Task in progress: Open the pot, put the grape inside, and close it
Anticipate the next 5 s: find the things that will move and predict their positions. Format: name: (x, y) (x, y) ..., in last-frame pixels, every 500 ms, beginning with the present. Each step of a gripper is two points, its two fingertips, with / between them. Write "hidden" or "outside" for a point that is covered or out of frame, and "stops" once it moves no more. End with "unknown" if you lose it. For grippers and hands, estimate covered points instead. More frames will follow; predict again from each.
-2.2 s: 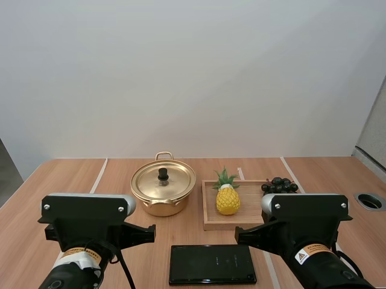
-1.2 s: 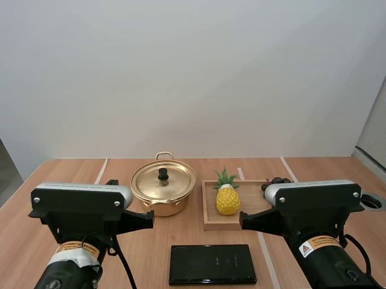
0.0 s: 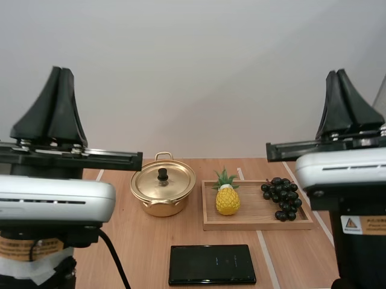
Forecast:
robot's left gripper: (65, 73)/(65, 73) outside outside (121, 61)/(121, 61) (131, 97)/(131, 97) (140, 128)/(140, 128) (152, 137)/(152, 137) (139, 137)/(166, 138) (138, 136)/(167, 138) (146, 154)/(171, 158) (151, 157)/(175, 161)
robot's right gripper: (341, 75)/(341, 75) outside (320, 24)/(320, 24) (306, 96)/(306, 96) (301, 122)/(301, 122) (310, 137)/(310, 137) (311, 145)/(311, 145) (296, 148)/(327, 143) stops

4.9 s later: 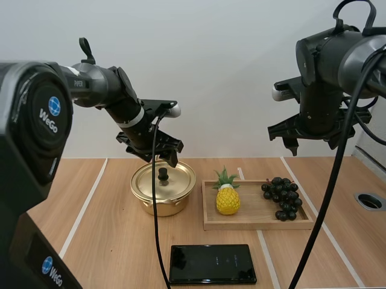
gold pot lid with black knob: (163, 180) (163, 180) (163, 180) (163, 180) (163, 180) (163, 179) (160, 142) (144, 66) (128, 0) hidden hidden
robot's left gripper: (151, 158)/(175, 162) (151, 163)/(174, 167) (151, 162)/(174, 166) (151, 161)/(173, 165) (152, 168)/(174, 172) (160, 170)/(168, 171) (158, 136)/(167, 138) (143, 34)/(155, 37) outside outside outside
robot's right gripper: (294, 148)/(330, 142) (293, 148)/(330, 142) (293, 148)/(330, 142) (293, 148)/(330, 142) (293, 148)/(330, 142) (293, 148)/(330, 142) (293, 148)/(330, 142) (293, 148)/(330, 142) (293, 147)/(329, 141) (285, 145)/(320, 141) (273, 163)/(304, 160)

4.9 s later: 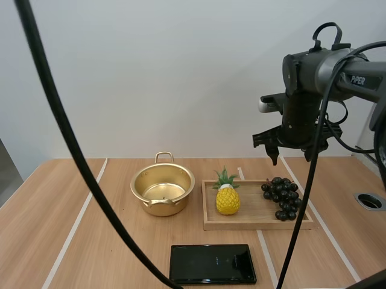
bunch of dark grapes: (282, 197) (282, 197) (283, 197) (284, 197) (285, 197) (283, 197) (283, 174) (290, 138) (271, 96) (218, 73) (178, 99)
robot's right gripper: (274, 158)/(306, 156) (268, 176)/(298, 173) (268, 182)/(296, 179) (270, 193)/(298, 189) (277, 198)/(295, 194) (278, 199)/(288, 197) (280, 170)/(289, 168) (288, 134)/(299, 133) (275, 86)/(285, 85) (221, 70)/(230, 68) (181, 97)/(188, 94)

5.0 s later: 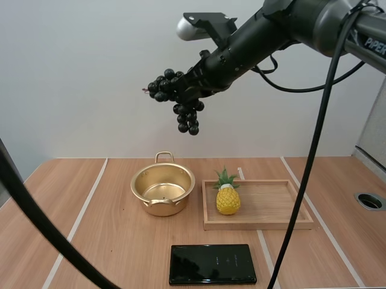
bunch of dark grapes: (178, 99) (157, 136) (148, 158) (159, 176) (166, 184) stops
robot's right gripper: (181, 97)/(188, 94) (159, 134)/(165, 129) (150, 154)/(156, 149) (160, 172)/(165, 167) (173, 182)/(177, 176) (170, 188)/(174, 183) (170, 185)/(175, 180) (166, 190)/(171, 185) (167, 189)/(172, 184) (168, 188)/(173, 183) (156, 197)/(174, 181)

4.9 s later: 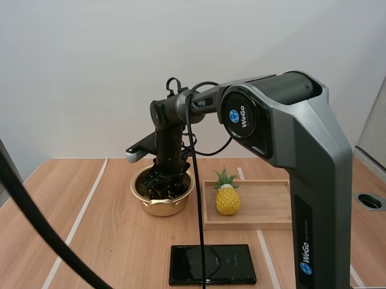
gold pot lid with black knob: hidden hidden hidden hidden hidden hidden (101, 0) (115, 39) (133, 88) (146, 125) (155, 151)
robot's left gripper: outside outside outside outside outside outside outside (119, 30)/(134, 33) (127, 78)/(140, 81) (143, 118)/(154, 119) (151, 140)/(161, 142)
robot's right gripper: (158, 197)/(176, 181) (155, 178)/(173, 160) (156, 126)/(177, 109) (210, 67)/(238, 56) (259, 27)/(296, 21) (302, 9)/(306, 9) (309, 17)/(309, 17) (319, 8)/(319, 8) stops

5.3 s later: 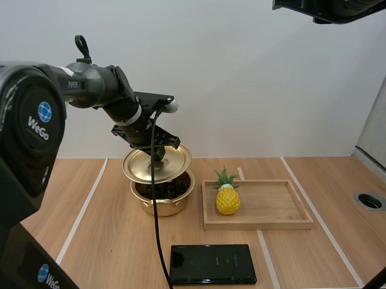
gold pot lid with black knob: (157, 162) (163, 171) (166, 177) (163, 176) (163, 178) stops
robot's left gripper: (154, 151)/(163, 153) (157, 155)/(166, 158) (163, 164)/(172, 167) (161, 163)/(169, 167) (160, 172)/(168, 175) (160, 172)/(168, 175) (152, 170)/(173, 178) (149, 139)/(173, 147) (133, 20)/(166, 29) outside outside
robot's right gripper: (319, 11)/(320, 11) (319, 12)/(320, 12) (320, 16)/(320, 16) (321, 16)/(321, 16) (321, 16)/(321, 16) (321, 16)/(321, 16) (321, 16)/(321, 16) (321, 16)/(322, 16) (321, 16)/(322, 16) (321, 9)/(321, 9) outside

